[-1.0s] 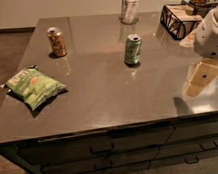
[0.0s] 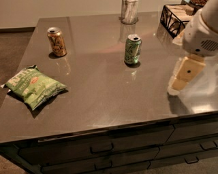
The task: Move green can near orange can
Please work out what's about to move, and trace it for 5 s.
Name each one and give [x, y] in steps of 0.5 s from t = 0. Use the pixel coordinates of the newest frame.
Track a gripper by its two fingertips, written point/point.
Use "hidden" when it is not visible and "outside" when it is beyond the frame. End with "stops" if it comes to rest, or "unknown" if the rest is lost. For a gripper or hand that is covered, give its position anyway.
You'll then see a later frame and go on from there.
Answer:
green soda can: [133, 50] [133, 50] [133, 50] [133, 50] [133, 50] [133, 50] [133, 50] [129, 50] [125, 48] [110, 41] [96, 39]
robot gripper: [172, 92]/[174, 41] [161, 86]/[168, 42] [149, 77]/[162, 41] [140, 71]/[156, 40] [133, 61]/[149, 38] [128, 57]/[142, 37] [121, 56]/[136, 39] [121, 53]/[132, 42] [119, 50]/[127, 42] [104, 42]/[113, 35] [90, 41]/[99, 33]

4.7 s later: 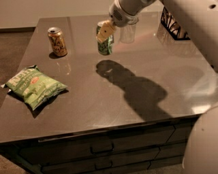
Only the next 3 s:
green soda can: [105, 38] [92, 39] [80, 43] [75, 46] [72, 47] [70, 47] [71, 46]
robot gripper: [99, 40]/[108, 33] [86, 42]/[95, 34] [74, 46]/[84, 38] [68, 49]/[78, 41] [65, 49]/[75, 41] [63, 49]/[73, 41] [63, 49]/[73, 39]

